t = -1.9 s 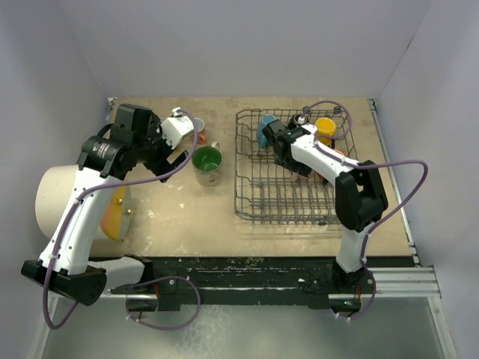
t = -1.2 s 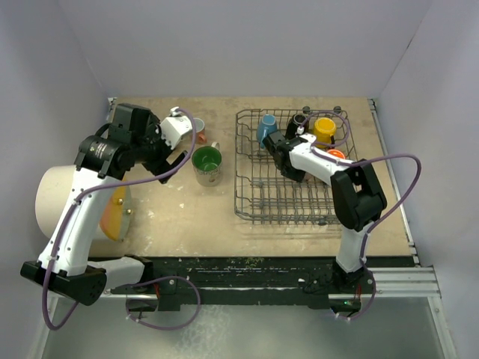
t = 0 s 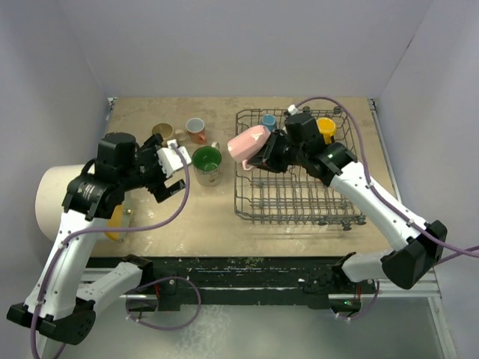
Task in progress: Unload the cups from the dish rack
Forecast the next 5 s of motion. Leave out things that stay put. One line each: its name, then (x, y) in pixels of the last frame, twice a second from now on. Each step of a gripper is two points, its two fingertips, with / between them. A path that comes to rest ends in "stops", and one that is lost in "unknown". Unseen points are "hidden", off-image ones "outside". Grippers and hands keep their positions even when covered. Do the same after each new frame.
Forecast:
pink mug: (249, 144) (217, 167) (216, 177) (216, 174) (205, 177) (199, 177) (181, 170) (176, 174) (171, 174) (166, 171) (165, 171)
robot's left gripper: (166, 155)/(181, 184) (172, 161)/(182, 194) (179, 162)/(187, 196) (186, 159)/(192, 191) (190, 163)/(193, 175) (188, 165)/(189, 166) (171, 158)/(171, 158) (167, 166)/(168, 166) (161, 164)/(163, 166) (155, 139)/(170, 154) (151, 133)/(170, 154)
robot's right gripper: (250, 162)/(253, 164) (220, 185)/(222, 187) (222, 193)/(223, 194) (221, 190)/(222, 192) (208, 197)/(208, 199) (200, 191)/(196, 202) (260, 148)/(269, 166) (297, 160)/(321, 176) (312, 173)/(338, 186) (321, 174)/(344, 183) (319, 179)/(335, 184)

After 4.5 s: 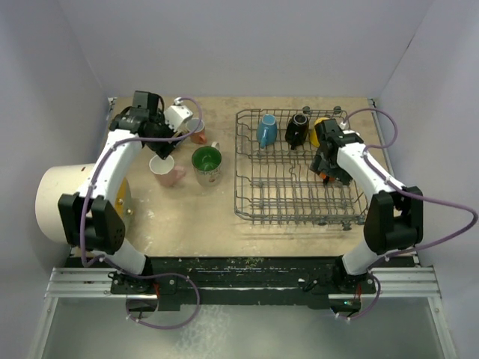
orange mug: (332, 165) (332, 165) (332, 165) (324, 145) (272, 151) (220, 174) (199, 176) (192, 180) (192, 186) (192, 203) (201, 207)
robot's left gripper: (154, 137)/(170, 153) (151, 133)/(170, 154) (149, 129)/(170, 150) (151, 131)/(172, 154) (166, 148)/(179, 177) (177, 154)/(186, 184) (176, 151)/(184, 181) (182, 159)/(186, 170) (182, 165)/(182, 166) (187, 195)/(187, 196) (197, 197)/(198, 198)
robot's right gripper: (321, 174)/(343, 183) (319, 179)/(334, 184) (327, 183)/(328, 183) (324, 168)/(327, 169) (268, 173)/(270, 174) (220, 200)/(221, 201) (199, 203)/(199, 204) (190, 210)/(190, 211) (211, 189)/(213, 200) (269, 159)/(287, 173) (289, 160)/(314, 173)

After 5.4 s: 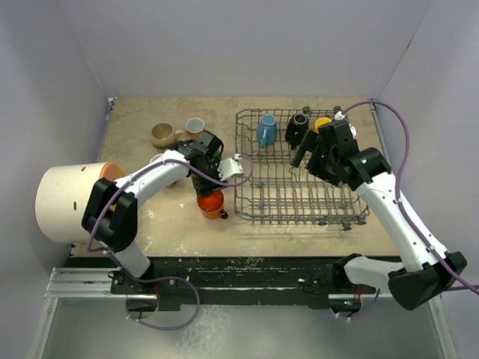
blue mug: (267, 130) (267, 130) (268, 130) (267, 124) (265, 110) (242, 148) (222, 171) (203, 174) (196, 174) (179, 188) (172, 198)
robot's left gripper: (205, 184)/(208, 196) (191, 149)/(202, 177) (169, 147)/(185, 172) (162, 149)/(179, 175) (160, 147)/(178, 174) (176, 145)/(189, 175) (187, 147)/(198, 180) (187, 152)/(193, 171) (191, 154)/(191, 155) (174, 175)/(174, 175) (164, 191)/(164, 192)
robot's right gripper: (293, 162)/(319, 175) (272, 134)/(297, 141) (262, 137)/(281, 140) (265, 139)/(267, 139) (266, 120)/(269, 120) (244, 160)/(247, 161) (224, 185)/(225, 187) (201, 191)/(200, 193) (208, 180)/(198, 191) (264, 139)/(273, 157) (283, 145)/(305, 160)

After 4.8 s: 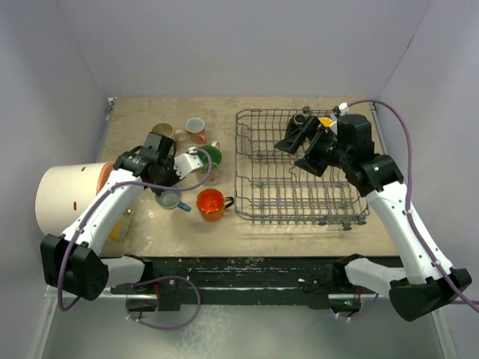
black mug: (297, 130) (297, 130) (297, 130) (297, 130) (296, 130) (273, 140) (249, 150) (223, 163) (198, 166) (191, 159) (199, 139)
robot's left gripper: (164, 187)/(164, 187) (166, 187)/(166, 188) (165, 174)/(171, 184) (158, 156)/(173, 180) (152, 153)/(169, 179) (150, 156)/(168, 182) (156, 158)/(172, 187) (168, 160)/(179, 193) (173, 150)/(182, 175) (176, 150)/(176, 151) (187, 126)/(187, 126)
robot's right gripper: (277, 145)/(295, 161) (288, 132)/(313, 143) (284, 135)/(305, 139) (286, 138)/(298, 140) (294, 140)/(297, 140) (296, 122)/(298, 122) (261, 150)/(263, 151) (218, 182)/(220, 184) (187, 198)/(187, 200) (186, 180)/(181, 193) (260, 132)/(268, 149)

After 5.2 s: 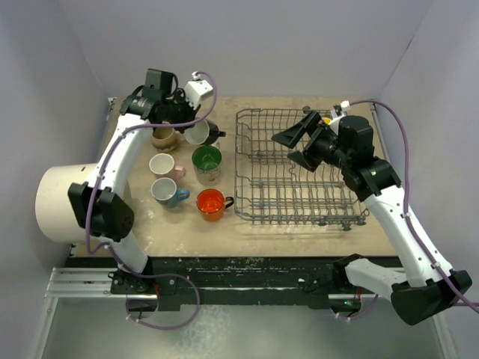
black mug: (203, 132) (210, 134) (216, 137) (220, 137) (223, 135) stops
yellow mug: (323, 132) (325, 134) (326, 135) (327, 135) (327, 135) (327, 135) (327, 135) (328, 135) (329, 133) (326, 112) (331, 114)
wire dish rack: (299, 167) (299, 167) (299, 167) (299, 167) (299, 167) (299, 167) (299, 167) (299, 166) (300, 163) (308, 155) (316, 147)
robot's left gripper: (194, 124)/(194, 124) (205, 124)/(205, 124) (210, 132)/(211, 132) (210, 133)/(213, 136) (210, 121)/(221, 132) (212, 116)/(225, 135) (236, 182)/(237, 202) (247, 190)/(247, 210) (249, 189)/(249, 206) (259, 183)/(260, 198) (265, 159)/(270, 183)
robot's right gripper: (273, 138)/(288, 154) (290, 154)/(311, 168) (296, 162)/(319, 176) (298, 170)/(321, 183) (306, 175)/(330, 188) (331, 139)/(352, 151) (324, 137)/(343, 145) (326, 141)/(336, 145) (326, 147)/(328, 147) (325, 127)/(328, 127) (327, 132)/(330, 132)

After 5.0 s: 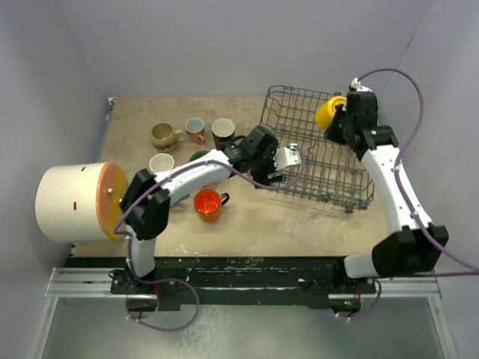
yellow mug: (332, 114) (292, 140) (263, 147) (246, 157) (242, 168) (243, 183) (244, 210) (249, 215) (250, 217) stops
robot's left gripper: (265, 159)/(270, 183) (235, 137)/(243, 171) (224, 134)/(231, 167) (232, 136)/(235, 157) (233, 147)/(234, 148) (238, 168)/(238, 170) (244, 199)/(244, 201) (249, 199)/(248, 212) (247, 169)/(249, 196) (152, 155)/(179, 173) (159, 186)/(183, 199)
robot's right gripper: (327, 132)/(329, 133) (286, 158)/(287, 160) (258, 168)/(258, 170) (244, 182)/(243, 183) (238, 181)/(236, 188) (276, 174)/(297, 188) (318, 190)/(345, 205) (328, 192)/(355, 208) (332, 187)/(359, 203) (334, 167)/(361, 182) (322, 173)/(351, 179)

